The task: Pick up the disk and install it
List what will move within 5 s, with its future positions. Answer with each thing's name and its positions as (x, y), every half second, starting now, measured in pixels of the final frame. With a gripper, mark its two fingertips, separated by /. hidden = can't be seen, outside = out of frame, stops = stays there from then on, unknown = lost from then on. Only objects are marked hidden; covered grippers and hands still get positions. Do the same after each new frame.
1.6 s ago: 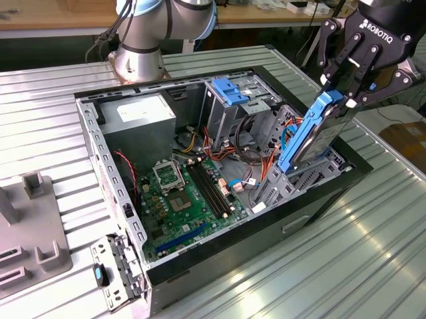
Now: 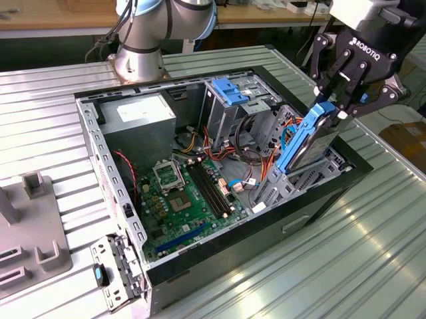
hard disk in blue caddy: (310, 141) (306, 146) (302, 151) (299, 155) (296, 159) (296, 160) (295, 162) (291, 169) (288, 175) stops
gripper: (317, 112)/(330, 124) (313, 118)/(325, 130) (310, 123)/(322, 135) (306, 129)/(317, 141) (302, 136)/(313, 148) (302, 136)/(313, 148) (300, 134)/(314, 150) (299, 131)/(318, 151) (298, 128)/(316, 148) stops

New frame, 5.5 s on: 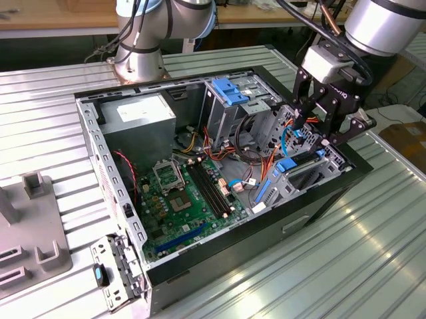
gripper: (299, 128)/(317, 147) (299, 128)/(317, 147) (299, 128)/(317, 147) (301, 129)/(318, 148) (303, 133)/(320, 150) (301, 135)/(318, 152) (301, 134)/(318, 152) (301, 134)/(318, 152) (304, 139)/(313, 149) (308, 143)/(310, 145) (308, 143)/(310, 145)

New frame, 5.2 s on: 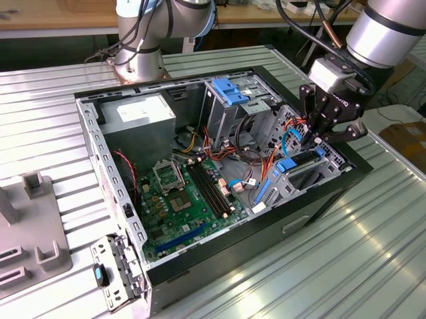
gripper: (308, 143)/(310, 145) (308, 142)/(310, 145) (308, 142)/(310, 145) (307, 141)/(312, 146) (303, 137)/(312, 146) (301, 133)/(310, 143) (299, 130)/(307, 140) stops

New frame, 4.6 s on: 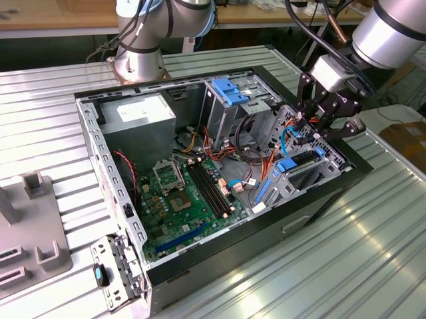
gripper: (300, 129)/(309, 139) (301, 129)/(309, 139) (304, 133)/(306, 135) (304, 133)/(306, 135) (302, 132)/(307, 137) (303, 133)/(308, 139) (303, 134)/(308, 139) (303, 135)/(308, 140) (305, 137)/(307, 139) (306, 146)/(308, 149) (306, 147)/(308, 149)

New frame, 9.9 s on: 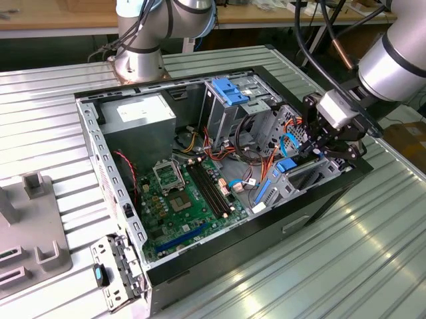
gripper: (306, 149)/(307, 152) (306, 149)/(308, 152) (306, 152)/(308, 154) (306, 152)/(308, 155) (304, 149)/(311, 158) (301, 145)/(314, 161) (297, 141)/(310, 157) (301, 138)/(313, 154) (303, 131)/(316, 147) (303, 130)/(316, 146) (304, 128)/(317, 144)

